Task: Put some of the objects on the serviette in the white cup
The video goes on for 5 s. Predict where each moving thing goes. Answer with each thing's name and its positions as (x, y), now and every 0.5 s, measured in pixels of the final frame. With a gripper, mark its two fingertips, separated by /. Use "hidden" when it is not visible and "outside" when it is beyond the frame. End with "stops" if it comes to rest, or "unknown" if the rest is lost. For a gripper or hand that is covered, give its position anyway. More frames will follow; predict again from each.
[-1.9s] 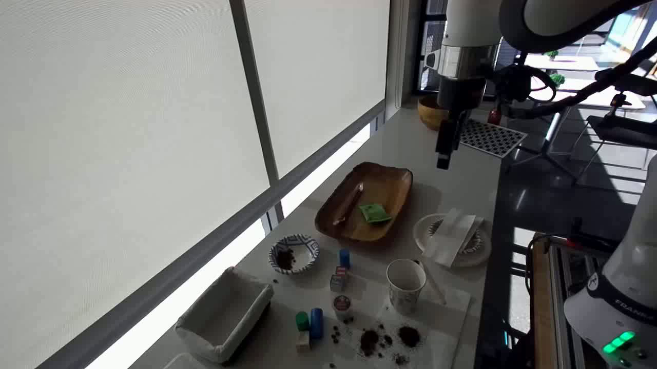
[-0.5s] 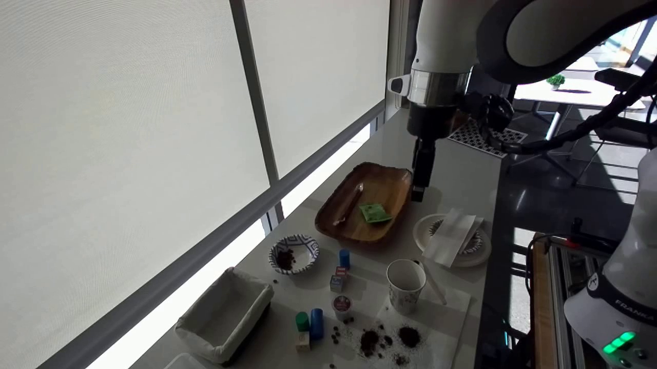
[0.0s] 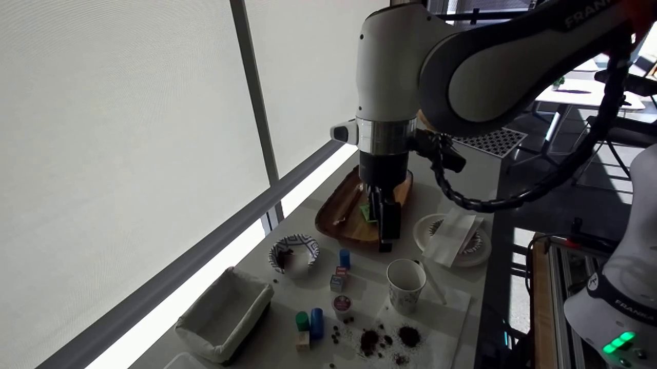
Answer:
gripper: (375, 219)/(385, 248) (369, 223)/(381, 252) (339, 300)/(364, 335) (323, 310)/(338, 351) (320, 315)/(332, 356) (329, 310)/(336, 349) (338, 321)/(347, 359) (338, 326)/(351, 365) (329, 326)/(342, 364) (326, 325)/(336, 358) (326, 327)/(334, 355)

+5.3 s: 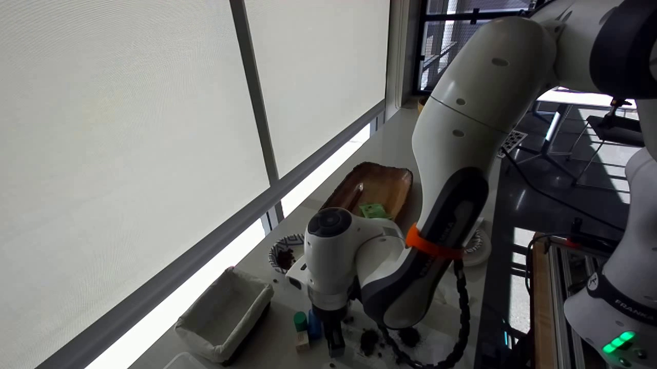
gripper: (327, 325)/(334, 351) (330, 334)/(331, 339) (330, 334)/(331, 339) (330, 334)/(331, 338) (335, 322)/(335, 326) (372, 286)/(372, 289) (403, 265)/(402, 268) (403, 257)/(402, 259) (404, 260)/(403, 263) (405, 253)/(399, 273) (377, 284)/(379, 320)

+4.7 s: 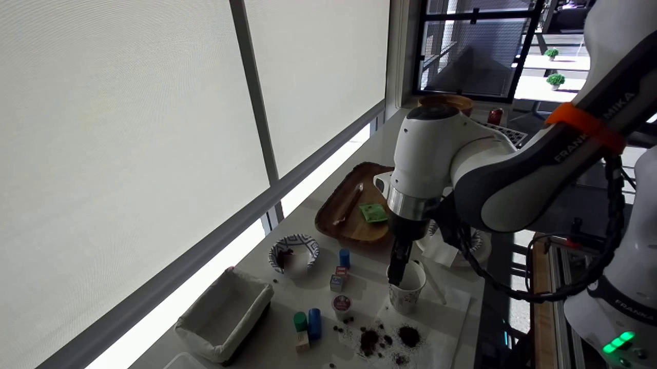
gripper: (399, 257)/(394, 282) (368, 302)/(373, 341) (368, 323)/(379, 361) (368, 327)/(382, 365) (369, 326)/(383, 367) (365, 329)/outside (364, 326)/(378, 367) (365, 326)/(377, 368) (360, 330)/(366, 360) (362, 336)/(364, 355) (363, 336)/(364, 354)

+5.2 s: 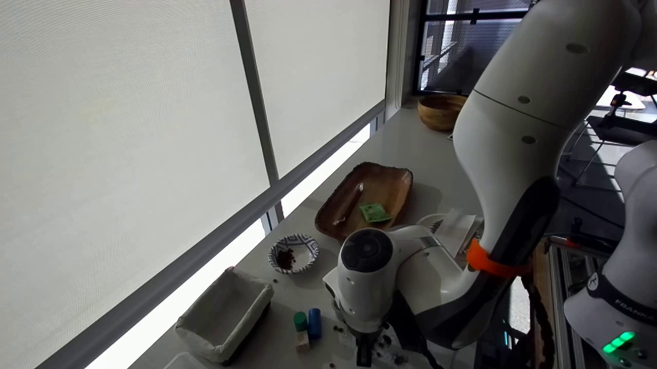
gripper: (364, 335)/(364, 353) (366, 333)/(365, 352) (368, 337)/(367, 347) (368, 338)/(368, 345) (368, 339)/(368, 344) (372, 327)/(372, 332) (377, 308)/(377, 313) (393, 286)/(393, 291) (407, 267)/(407, 273) (405, 256)/(405, 261) (405, 252)/(404, 264)

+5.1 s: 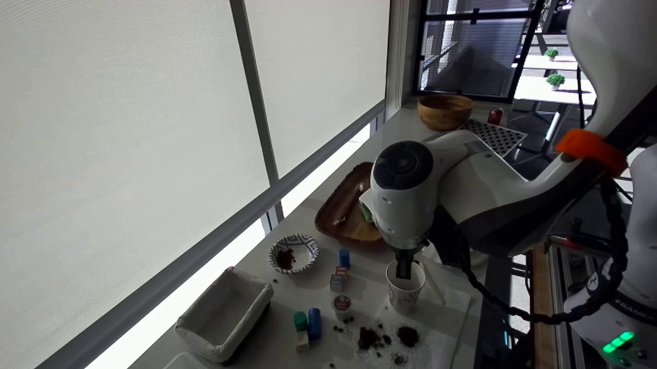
gripper: (404, 249)/(404, 267) (387, 252)/(388, 291) (376, 294)/(389, 338) (382, 315)/(399, 358) (364, 321)/(382, 361) (355, 326)/(373, 364) (353, 328)/(367, 359) (354, 329)/(365, 353) (355, 330)/(363, 349) stops

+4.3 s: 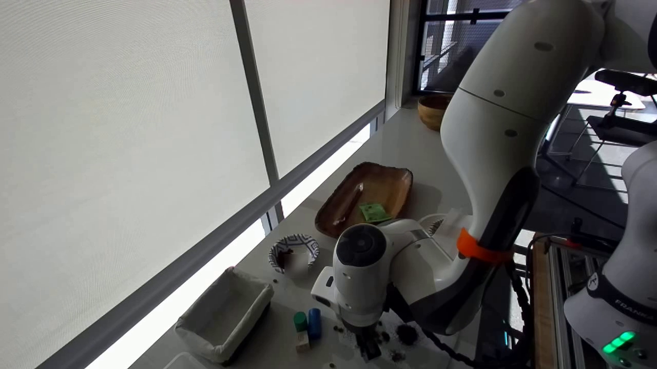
gripper: (353, 326)/(364, 351) (355, 326)/(363, 347) (359, 329)/(365, 344) (362, 334)/(364, 339) (362, 335)/(363, 337) (375, 318)/(375, 320) (395, 291)/(396, 293) (406, 269)/(407, 271) (407, 254)/(409, 273) (395, 264)/(394, 303) (395, 300)/(398, 345)

